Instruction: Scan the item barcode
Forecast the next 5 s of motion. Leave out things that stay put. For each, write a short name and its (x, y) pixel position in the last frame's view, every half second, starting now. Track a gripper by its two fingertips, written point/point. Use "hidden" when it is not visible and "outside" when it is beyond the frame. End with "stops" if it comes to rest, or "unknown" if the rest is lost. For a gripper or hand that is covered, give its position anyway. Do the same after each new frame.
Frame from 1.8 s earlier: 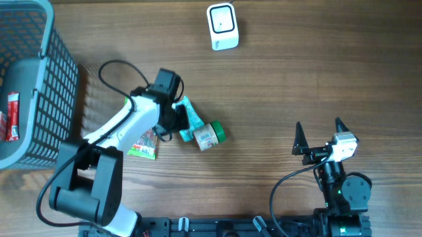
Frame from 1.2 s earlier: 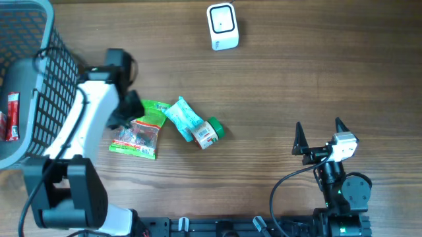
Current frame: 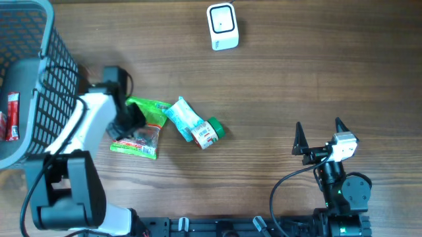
green snack bag: (140, 128) (140, 127) (149, 128) (161, 119) stops
light teal packet: (184, 118) (184, 118) (186, 117) (191, 114) stops
long red stick sachet: (13, 116) (13, 116) (13, 116) (13, 116) hidden hidden (13, 116) (13, 116) (13, 115) (15, 114) (22, 112)
robot's left gripper: (128, 134)/(140, 127) (110, 141)/(123, 133) (124, 146)/(136, 138) (133, 138)/(147, 128) (99, 80)/(125, 65) outside/(32, 25) outside outside/(11, 112) outside/(19, 118) (1, 127)/(26, 117) (19, 123)/(28, 118)

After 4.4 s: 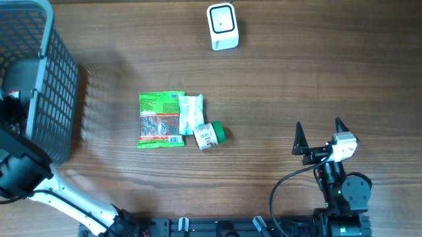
long red stick sachet: (15, 115) (18, 114) (37, 102) (24, 64) (61, 55) (151, 107) (176, 121) stops
small red and white packet: hidden hidden hidden hidden (48, 43) (141, 110) (166, 128) stops
robot's left gripper: (2, 127)/(25, 118) (15, 124)/(27, 119) (36, 111)/(38, 110) outside (82, 68)/(85, 67) (164, 122)/(166, 122) (163, 125)/(178, 124) (161, 118)/(180, 117) (178, 122)/(180, 122) (172, 124)/(194, 123) (168, 120)/(196, 122)

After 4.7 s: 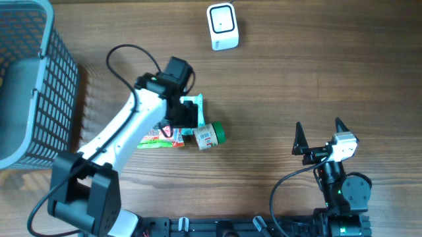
small red and white packet: (168, 128) (168, 128) (169, 128) (169, 128) hidden hidden (159, 127) (160, 127) (160, 128) (157, 128) (154, 128)
robot's left gripper: (169, 123)/(193, 123) (172, 119)/(187, 120) (168, 121)/(180, 121) (167, 122)/(181, 122) (169, 125)/(183, 126) (166, 127)/(173, 127) (161, 117)/(162, 117) (165, 118)/(167, 117) (157, 126)/(164, 125) (147, 129)/(157, 126) (144, 117)/(150, 115)

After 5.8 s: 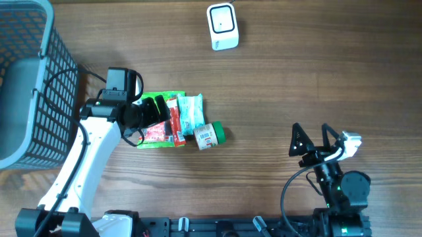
robot's left gripper: (139, 124)/(168, 112) (134, 115)/(164, 103) (120, 86)/(153, 74) stops
robot's right gripper: (295, 125)/(322, 125) (311, 114)/(343, 125) (275, 92)/(301, 110) (218, 112)/(244, 136) (211, 121)/(232, 145) (208, 119)/(226, 145) (211, 118)/(228, 144) (208, 119)/(225, 145) (211, 121)/(226, 146) stops

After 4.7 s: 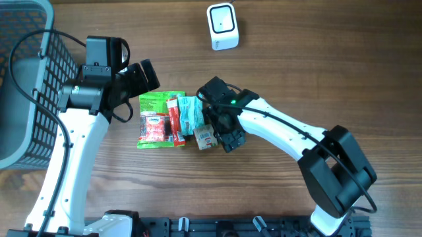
small jar with green lid: (209, 135) (211, 136) (214, 137) (217, 137) (226, 132) (235, 127) stops
robot's right gripper: (211, 120)/(226, 144) (212, 123)/(224, 142) (212, 123)/(226, 138) (211, 126)/(231, 128) (225, 120)/(246, 115) (226, 116)/(256, 107) (234, 101)/(263, 103) (223, 113)/(251, 113) (215, 118)/(243, 116) (219, 118)/(246, 115) (218, 122)/(241, 115)

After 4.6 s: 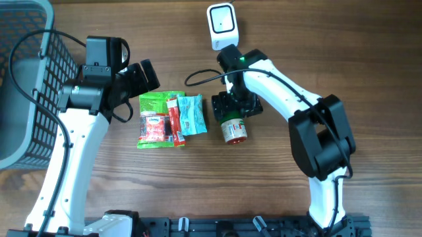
small jar with green lid: (233, 127) (234, 127) (234, 128) (235, 128) (236, 128) (241, 113) (255, 93) (268, 90) (263, 103) (259, 105) (258, 105)
robot's right gripper: (218, 119)/(245, 115) (219, 121)/(242, 114) (224, 127)/(247, 119) (221, 125)/(246, 115) (225, 124)/(241, 118) (224, 117)/(242, 111) (246, 80)/(270, 75) (260, 81)/(284, 79) (251, 96)/(272, 93) (245, 95)/(276, 89) (249, 87)/(283, 78)

